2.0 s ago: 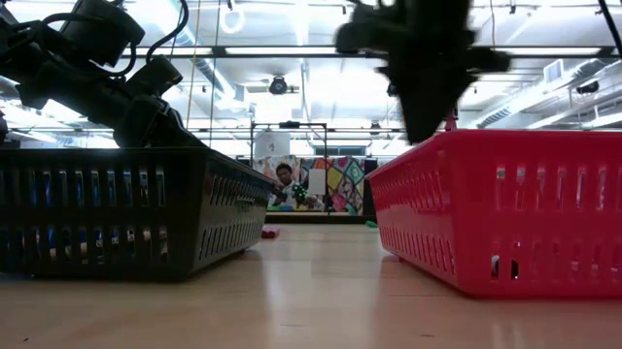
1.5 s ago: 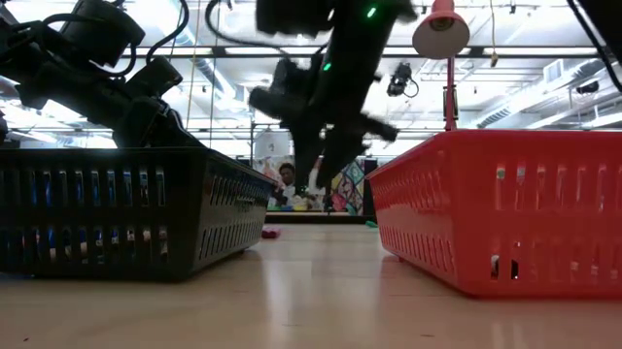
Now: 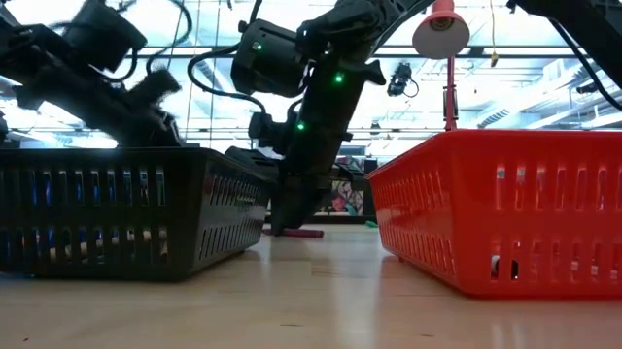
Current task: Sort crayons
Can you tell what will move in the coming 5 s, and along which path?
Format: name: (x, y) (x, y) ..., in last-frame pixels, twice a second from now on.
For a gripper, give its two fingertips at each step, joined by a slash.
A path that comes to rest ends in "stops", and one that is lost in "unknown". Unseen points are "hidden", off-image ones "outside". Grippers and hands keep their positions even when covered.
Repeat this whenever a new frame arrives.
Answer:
red crayon: (293, 233) (290, 233) (299, 226) (311, 217) hidden hidden hidden hidden hidden hidden hidden
robot's left gripper: (207, 163)/(207, 166) (186, 196)/(191, 199) (171, 221)/(177, 224) (171, 222)/(177, 225) (171, 222)/(177, 226) (175, 221)/(182, 223) (182, 216)/(189, 218) (185, 216)/(190, 218) (197, 210)/(201, 213) (214, 206)/(217, 209) (186, 214)/(187, 218)
robot's right gripper: (281, 244)/(291, 243) (285, 250)/(287, 250) (280, 240)/(283, 239) (295, 223)/(297, 222) (345, 160)/(347, 160) (467, 120)/(470, 121) (620, 169)/outside outside (486, 93)/(500, 97) (450, 120)/(458, 120) (406, 142)/(412, 141)

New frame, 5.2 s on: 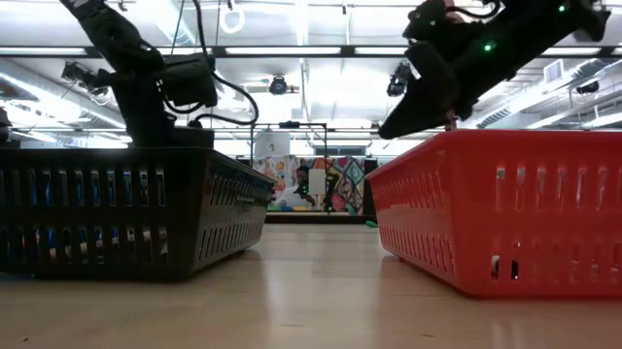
gray crayon: hidden hidden hidden hidden hidden hidden hidden (282, 121) (302, 69) (316, 40) (321, 48)
robot's left gripper: (180, 208)/(181, 213) (182, 209)/(184, 213) (185, 210)/(187, 212) (179, 226)/(180, 228) (175, 229)/(176, 229) (182, 221)/(183, 221) (222, 190)/(223, 190) (289, 116)/(289, 115) (308, 45)/(309, 43) (321, 41)/(321, 39) (324, 46)/(324, 44)
robot's right gripper: (379, 136)/(384, 136) (341, 114)/(343, 117) (344, 120)/(345, 123) (351, 130)/(351, 132) (356, 137)/(356, 138) (361, 168)/(362, 168) (337, 139)/(339, 141) (320, 102)/(325, 107) (315, 80)/(319, 87) (312, 63)/(315, 70) (312, 60)/(314, 65)

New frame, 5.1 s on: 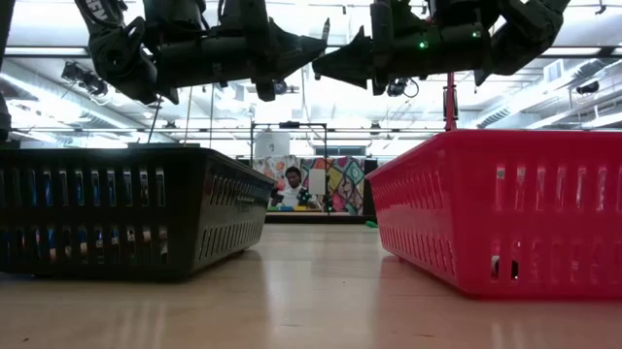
gray crayon: (322, 49) (324, 60) (337, 91) (362, 97) (405, 99) hidden hidden hidden hidden hidden hidden
robot's left gripper: (324, 46)/(324, 44) (324, 52)/(325, 45) (325, 101)/(328, 92) (309, 135)/(303, 133) (261, 126)/(247, 121) (255, 121)/(243, 114) (255, 125)/(244, 117) (254, 127)/(244, 119) (256, 133)/(252, 132) (239, 178)/(241, 181) (212, 213)/(216, 214)
robot's right gripper: (312, 64)/(314, 67) (316, 82)/(317, 83) (331, 110)/(333, 111) (345, 106)/(347, 110) (404, 114)/(408, 121) (451, 113)/(458, 119) (494, 204)/(505, 208) (493, 213)/(521, 221) (432, 130)/(446, 137) (354, 126)/(359, 125) (343, 137)/(348, 136)

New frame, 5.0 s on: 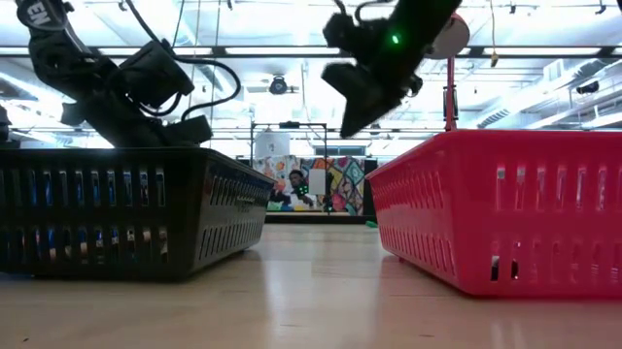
pink crayon: hidden hidden hidden hidden hidden (257, 124) (265, 67) (268, 40) (277, 36) (287, 49) (307, 77)
robot's left gripper: (212, 213)/(216, 214) (200, 223)/(205, 223) (185, 236)/(189, 238) (185, 238)/(186, 238) (205, 209)/(206, 209) (265, 119)/(266, 118) (272, 51)/(272, 49) (271, 32)/(271, 29) (285, 27)/(285, 24) (288, 41)/(288, 39) (287, 66)/(288, 61)
robot's right gripper: (343, 137)/(348, 136) (349, 177)/(352, 175) (343, 176)/(346, 174) (342, 176)/(345, 174) (337, 173)/(340, 172) (293, 148)/(297, 149) (262, 97)/(268, 103) (255, 65)/(260, 72) (255, 46)/(259, 54) (258, 65)/(259, 67) (281, 100)/(283, 101)

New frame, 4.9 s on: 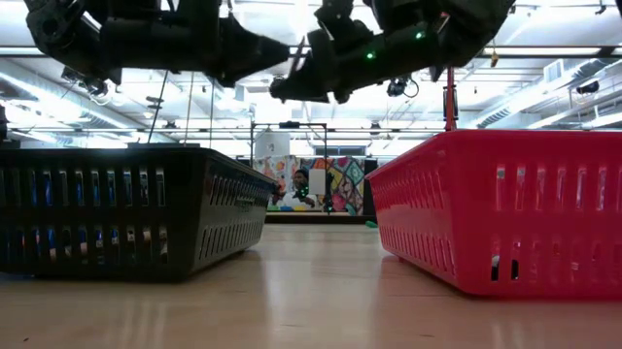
pink crayon: (294, 70) (360, 106) (463, 119) (581, 111) (618, 116) hidden hidden hidden hidden hidden hidden
robot's left gripper: (287, 55)/(288, 50) (276, 118)/(276, 119) (266, 141)/(265, 143) (266, 142)/(264, 144) (266, 141)/(264, 143) (268, 137)/(266, 139) (264, 145)/(263, 148) (211, 200)/(213, 204) (171, 212)/(176, 216) (148, 218)/(156, 222) (137, 227)/(144, 231)
robot's right gripper: (271, 91)/(272, 92) (331, 117)/(332, 119) (447, 139)/(451, 143) outside outside outside (564, 164)/(579, 171) (376, 138)/(382, 140) (345, 132)/(349, 134) (340, 139)/(344, 141) (334, 133)/(338, 136)

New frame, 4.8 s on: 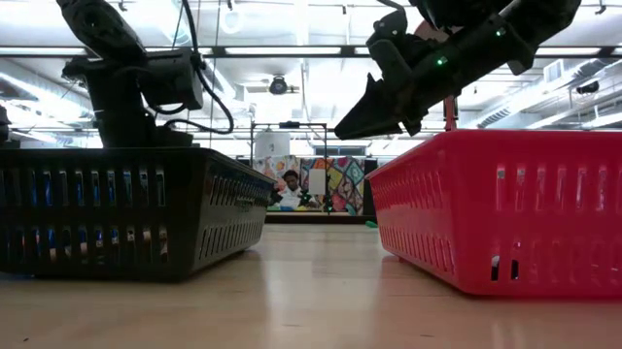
magenta crayon: hidden hidden hidden hidden hidden (250, 144) (282, 78) (295, 29) (307, 26) (313, 37) (317, 52)
robot's left gripper: (143, 220)/(151, 224) (132, 232)/(139, 236) (132, 233)/(136, 237) (143, 234)/(144, 235) (167, 209)/(168, 210) (248, 148)/(248, 147) (284, 82)/(284, 80) (294, 27)/(293, 25) (310, 24)/(309, 21) (317, 36)/(317, 33) (317, 50)/(317, 42)
robot's right gripper: (335, 133)/(338, 136) (334, 132)/(337, 135) (334, 131)/(337, 134) (334, 130)/(337, 133) (329, 122)/(333, 126) (322, 102)/(326, 107) (313, 60)/(321, 70) (307, 14)/(313, 28) outside/(310, 13) (308, 15)/(310, 18) (309, 29)/(310, 31)

